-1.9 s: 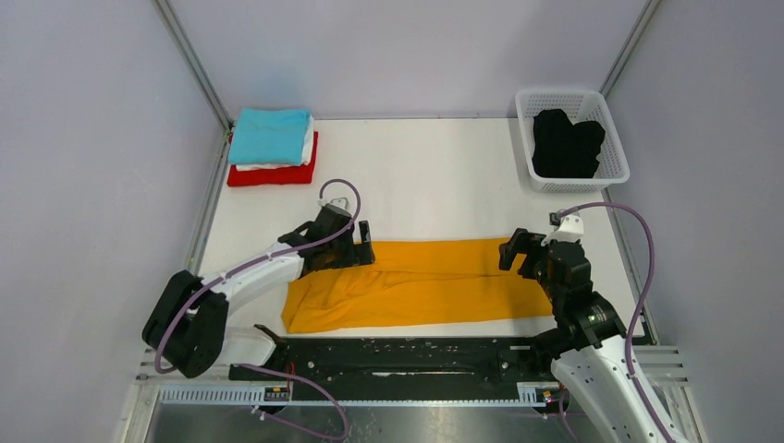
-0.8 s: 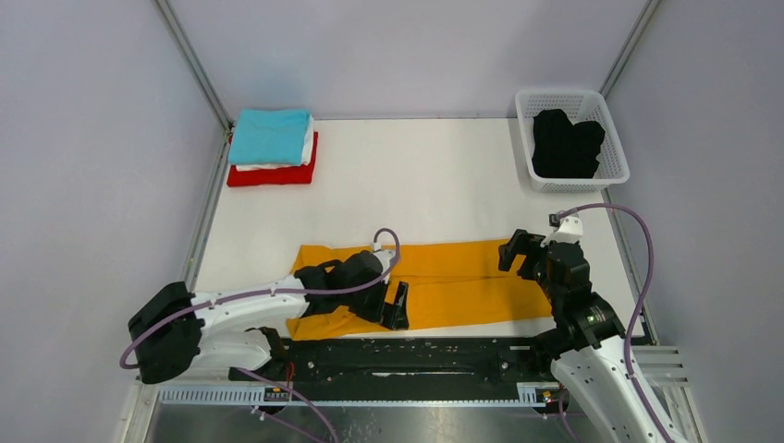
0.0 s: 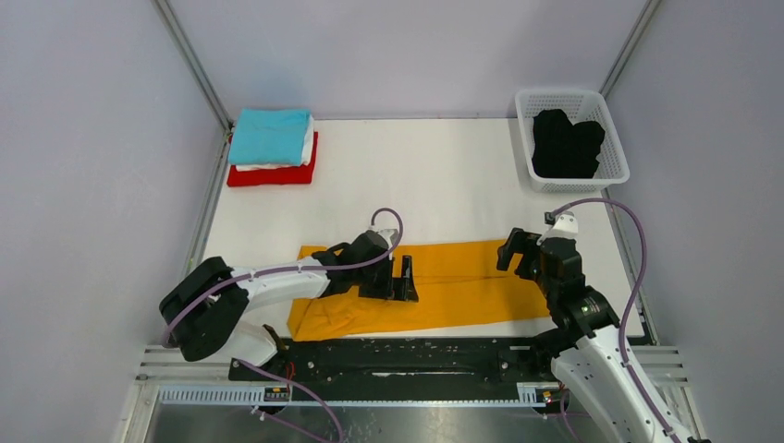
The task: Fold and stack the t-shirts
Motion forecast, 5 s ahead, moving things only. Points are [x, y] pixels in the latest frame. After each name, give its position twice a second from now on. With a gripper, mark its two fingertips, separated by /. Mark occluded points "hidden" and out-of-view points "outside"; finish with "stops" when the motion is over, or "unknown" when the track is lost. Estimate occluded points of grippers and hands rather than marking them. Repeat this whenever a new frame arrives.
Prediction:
orange t-shirt: [418, 286] [420, 286] [421, 268] [423, 250] [414, 238] [414, 235] [414, 235] [414, 235] [414, 236] [414, 242] [413, 229]
robot's left gripper: [387, 296]/[417, 298] [374, 283]/[405, 282] [352, 257]/[377, 239] [404, 165]/[425, 148] [430, 151]/[443, 131] [432, 153]/[452, 137] [387, 253]/[416, 254] [364, 338]/[390, 340] [380, 341]/[387, 340] [382, 335]/[383, 335] [384, 304]/[385, 304]
robot's right gripper: [499, 249]/[533, 254] [493, 251]/[527, 257] [469, 257]/[500, 265] [427, 287]/[454, 291] [390, 301]/[415, 299] [428, 283]/[457, 281] [448, 308]/[479, 308] [450, 319]/[473, 318] [457, 327]/[462, 327] [454, 342]/[454, 342] [449, 322]/[449, 322]

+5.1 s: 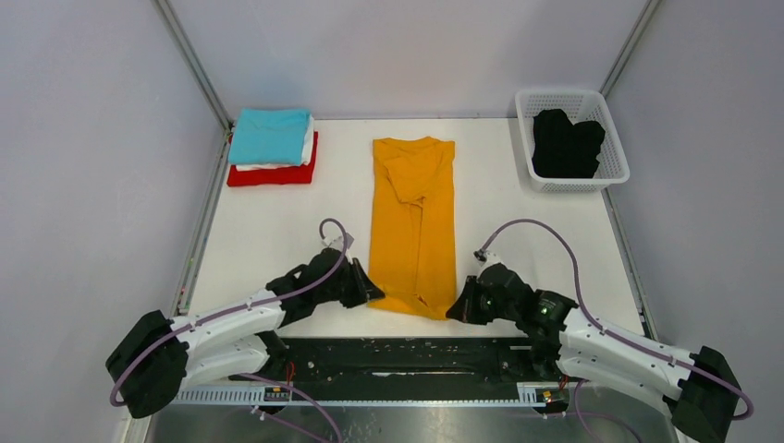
orange t-shirt: [413, 226] [413, 212] [413, 206] [413, 204] [413, 204] [413, 204] [413, 209] [413, 233] [407, 268] [405, 258] [405, 249]
robot's left gripper: [383, 295]/[383, 295] [384, 235]/[385, 235] [383, 218]/[384, 218] [374, 216]/[393, 209] [356, 253]/[380, 246] [375, 269]/[384, 266] [380, 267]/[381, 267] [365, 300]/[366, 299] [352, 299]/[352, 299] [357, 265]/[358, 265] [360, 225]/[361, 225]
robot's right gripper: [448, 314]/[448, 314] [446, 249]/[446, 249] [440, 223]/[440, 223] [432, 209]/[450, 217] [449, 244]/[471, 254] [449, 264]/[460, 270] [451, 267]/[451, 267] [440, 304]/[440, 304] [441, 333]/[441, 333] [439, 301]/[439, 301] [446, 258]/[446, 258]

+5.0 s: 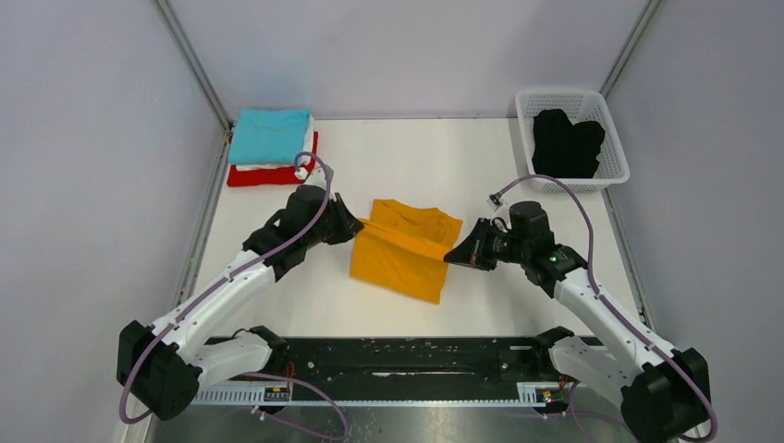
orange t-shirt: [405, 248] [407, 244] [409, 239] [409, 239] [407, 237] [388, 221] [330, 167] [302, 131] [286, 118] [274, 126] [267, 135]
robot's left gripper: [360, 225]/[361, 225] [374, 205]/[375, 205] [365, 195]/[394, 187] [361, 216]/[391, 215] [380, 220]/[394, 222] [362, 199]/[364, 199] [311, 143]/[313, 144] [293, 103]/[295, 103] [276, 88]/[277, 89] [253, 101]/[254, 102] [221, 106]/[245, 107]
robot's right gripper: [446, 257]/[446, 257] [451, 237]/[451, 237] [447, 202]/[468, 217] [455, 230]/[479, 242] [460, 232]/[485, 243] [474, 228]/[502, 238] [483, 228]/[512, 239] [484, 230]/[513, 241] stops

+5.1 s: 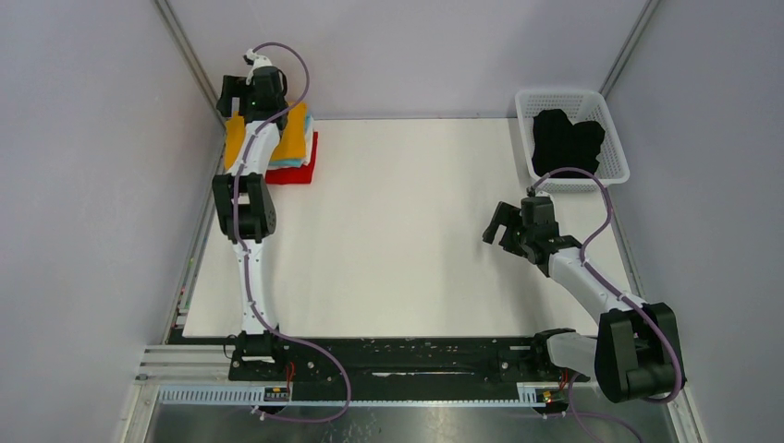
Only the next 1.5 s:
robot's left gripper: [218, 107]/[247, 107] [254, 127]/[287, 119] [300, 205]/[334, 195] [282, 236]/[314, 224]
robot's right gripper: [485, 234]/[514, 246] [488, 226]/[518, 238] [500, 240]/[529, 253] [506, 246]/[536, 260]

